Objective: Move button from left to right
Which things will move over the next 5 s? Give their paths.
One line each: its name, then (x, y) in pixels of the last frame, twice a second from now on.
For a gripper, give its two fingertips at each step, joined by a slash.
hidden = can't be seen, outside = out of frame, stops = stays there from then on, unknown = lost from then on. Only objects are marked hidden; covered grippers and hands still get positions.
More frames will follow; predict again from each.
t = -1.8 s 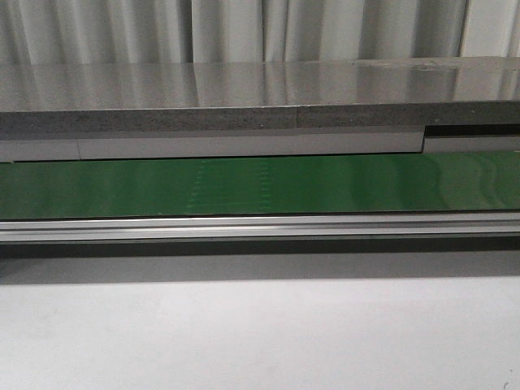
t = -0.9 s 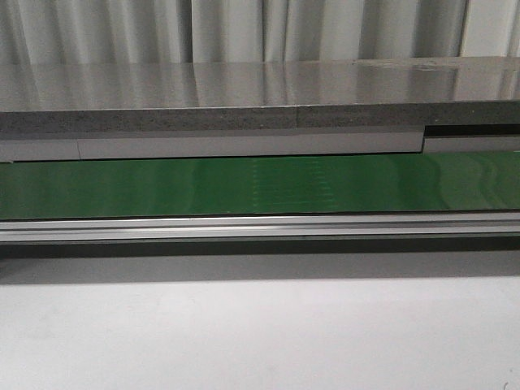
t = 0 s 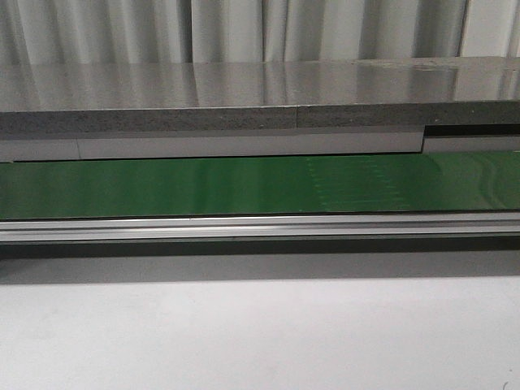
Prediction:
black push button with yellow cap: hidden hidden hidden (2, 167) (22, 173) (46, 178) (86, 177) (125, 176) (161, 175) (200, 174) (241, 173)

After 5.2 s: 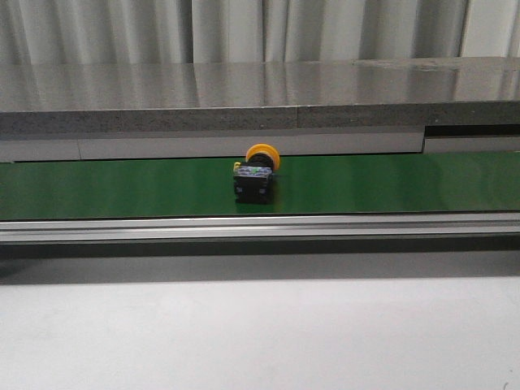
black push button with yellow cap: (257, 173) (296, 173) (334, 172) (373, 171) (414, 169) (448, 167) (469, 162) (497, 126) hidden hidden hidden
robot's right gripper: outside outside outside outside (489, 81)/outside (444, 141)/(510, 148) (457, 175)/(500, 177) (465, 128)/(505, 126) outside outside outside

